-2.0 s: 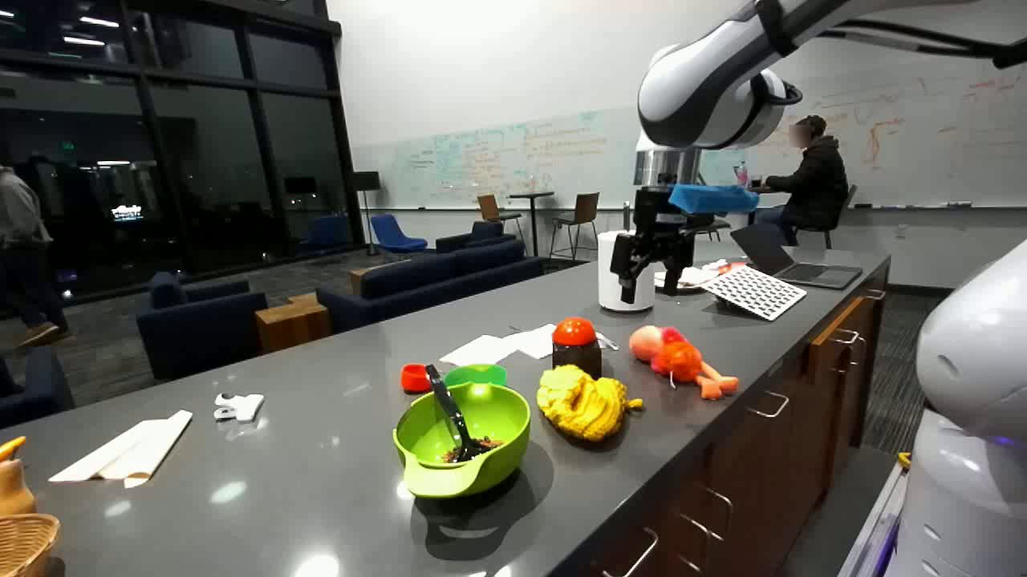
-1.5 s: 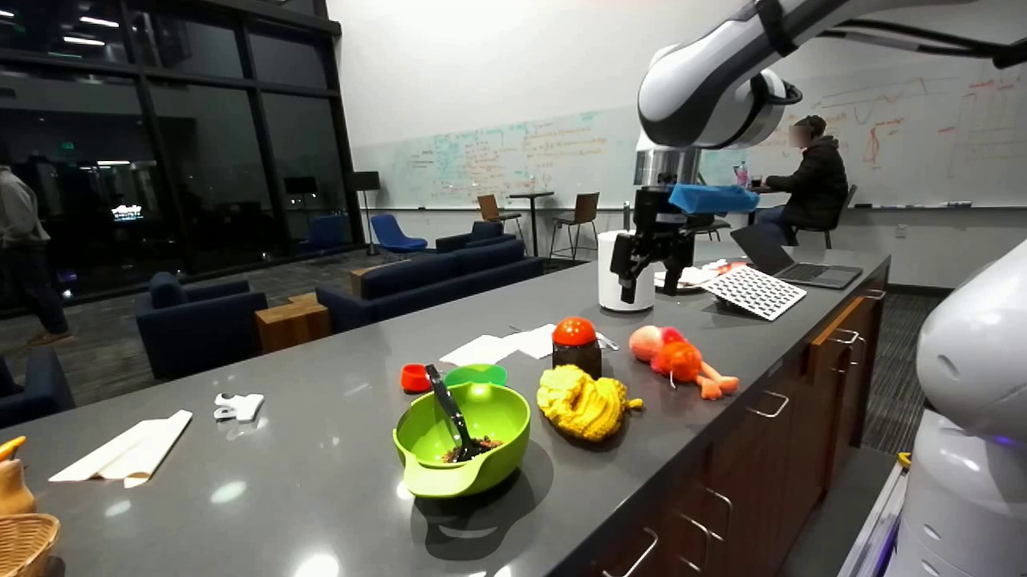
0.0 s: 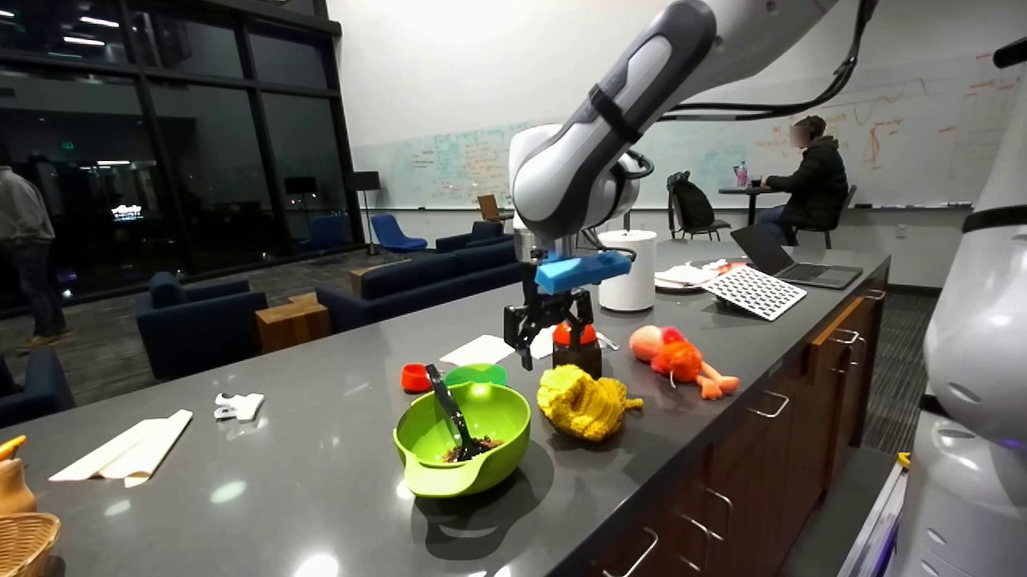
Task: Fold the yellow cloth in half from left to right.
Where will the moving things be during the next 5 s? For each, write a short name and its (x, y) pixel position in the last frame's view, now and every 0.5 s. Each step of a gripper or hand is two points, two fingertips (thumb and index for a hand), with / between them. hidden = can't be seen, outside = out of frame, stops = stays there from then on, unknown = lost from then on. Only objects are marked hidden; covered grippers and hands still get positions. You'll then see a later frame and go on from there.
yellow knitted cloth: (583, 402) (583, 402) (583, 402) (583, 403) (584, 404) (583, 403) (580, 401) (555, 391) (531, 367) (529, 346) (564, 335)
gripper: (574, 352)/(530, 368) (562, 373)/(520, 389) (564, 385)/(522, 403) (569, 390)/(528, 407) (557, 402)/(539, 409) (541, 398)/(539, 399) (533, 384)/(531, 385) (520, 346)/(518, 347) (505, 299)/(503, 300) (515, 267)/(513, 268) (562, 245)/(560, 246)

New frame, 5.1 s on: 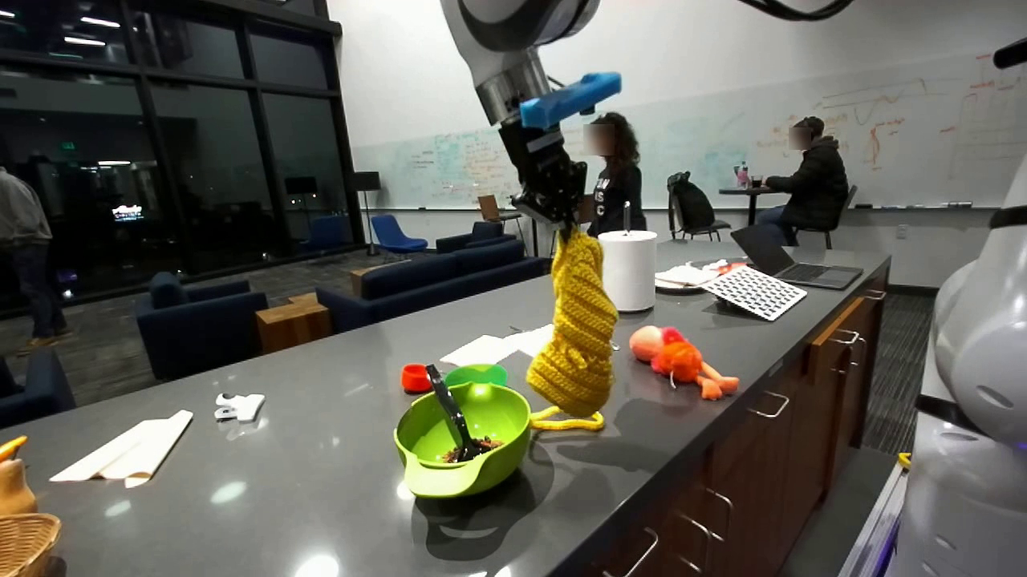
yellow knitted cloth: (576, 332) (584, 370) (592, 409) (610, 416) (627, 412) (636, 409) (633, 409) (634, 414) stops
human hand: outside outside outside outside (64, 407)/(58, 418) (247, 345)/(240, 356) (434, 295)/(430, 303) outside outside (740, 234)/(737, 241) (834, 243)/(831, 249)
gripper: (573, 241)/(571, 243) (588, 272)/(586, 273) (602, 315)/(599, 315) (637, 333)/(634, 333) (659, 327)/(656, 327) (661, 326)/(659, 326) (643, 328)/(640, 328) (636, 322)/(616, 322) (637, 314)/(593, 315) (606, 339)/(553, 347) (619, 365)/(566, 380)

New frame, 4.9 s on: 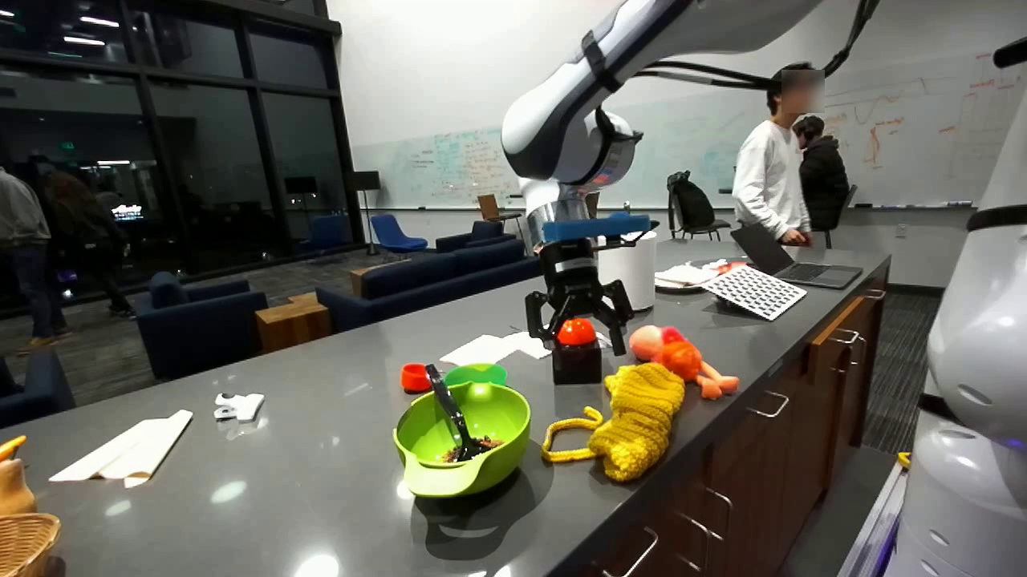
yellow knitted cloth: (637, 422) (637, 422) (637, 422) (637, 422) (637, 422) (635, 422) (629, 417) (623, 412) (628, 401) (633, 400) (637, 405)
human hand: (807, 239)/(804, 245) (889, 250)/(886, 256) outside outside outside outside outside outside outside outside outside
gripper: (618, 357)/(563, 369) (617, 385)/(570, 408) (622, 402)/(579, 429) (634, 423)/(594, 453) (636, 446)/(596, 478) (630, 457)/(600, 482) (607, 459)/(600, 465) (580, 431)/(576, 434) (593, 383)/(588, 385) (615, 377)/(611, 378) (641, 403)/(637, 403)

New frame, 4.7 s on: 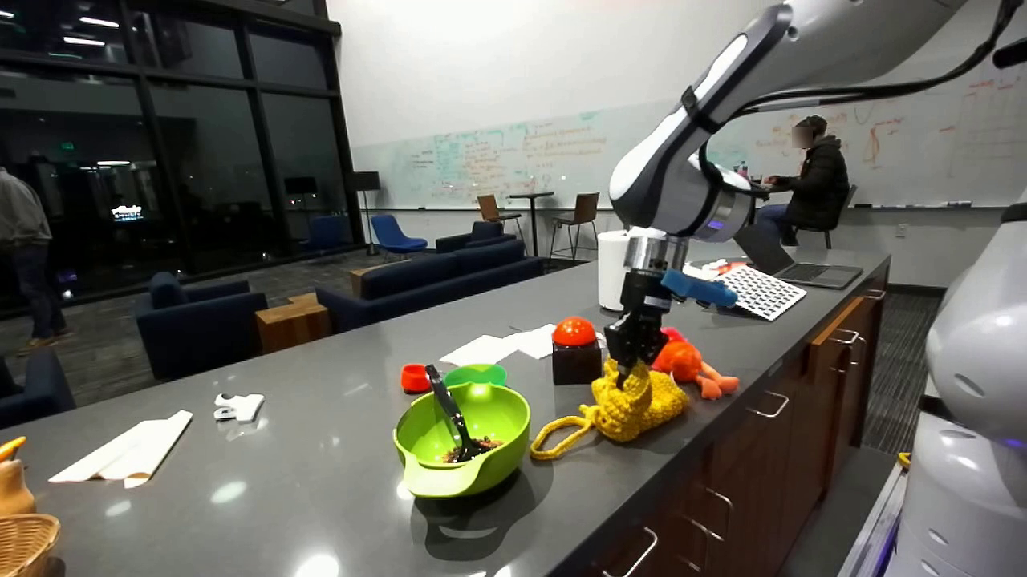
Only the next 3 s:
wooden drawer: (873, 298) (873, 298) (873, 298) (873, 298) (879, 299) (900, 303) (913, 306)
human hand: outside outside outside outside (902, 302)/(888, 294) (924, 306)/(913, 300) outside
gripper: (627, 391)/(623, 391) (652, 412)/(648, 412) (665, 427)/(661, 427) (669, 421)/(653, 425) (658, 378)/(631, 396) (638, 336)/(609, 357) (604, 300)/(570, 321)

